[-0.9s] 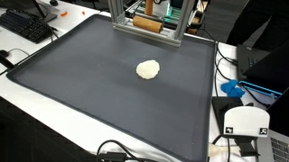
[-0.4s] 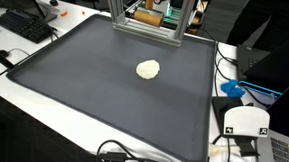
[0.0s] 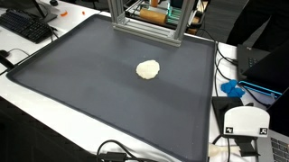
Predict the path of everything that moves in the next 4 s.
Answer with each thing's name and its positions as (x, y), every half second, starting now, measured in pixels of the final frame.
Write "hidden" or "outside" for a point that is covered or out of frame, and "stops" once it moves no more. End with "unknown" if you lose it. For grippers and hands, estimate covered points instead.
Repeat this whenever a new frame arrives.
wooden rolling pin: (153, 16) (159, 12) (165, 8) (167, 6) (167, 9) (166, 11) stops

